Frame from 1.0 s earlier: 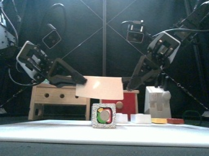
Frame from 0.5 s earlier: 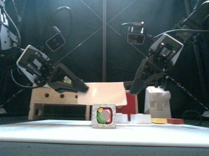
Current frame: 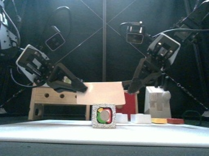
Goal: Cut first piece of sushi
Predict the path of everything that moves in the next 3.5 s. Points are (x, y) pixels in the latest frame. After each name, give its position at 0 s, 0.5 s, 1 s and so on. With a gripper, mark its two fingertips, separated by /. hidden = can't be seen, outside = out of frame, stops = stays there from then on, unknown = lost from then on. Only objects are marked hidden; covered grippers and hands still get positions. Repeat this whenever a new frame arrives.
toy cleaver with wooden blade: (105, 92) (105, 94) (105, 94) (105, 94) (104, 94) (104, 94) (103, 104) (102, 111)
left gripper: (87, 89)/(85, 90) (87, 89)/(85, 90) (87, 88)/(85, 90) (87, 88)/(85, 89) (87, 89)/(85, 90) (86, 90)/(85, 91) (84, 101)/(83, 101) (84, 110)/(82, 109)
right gripper: (130, 93)/(128, 91) (130, 95)/(129, 93) (131, 96)/(129, 94) (131, 96)/(129, 94) (130, 96)/(129, 94) (130, 97)/(129, 95) (129, 105)/(128, 102) (129, 112)/(128, 109)

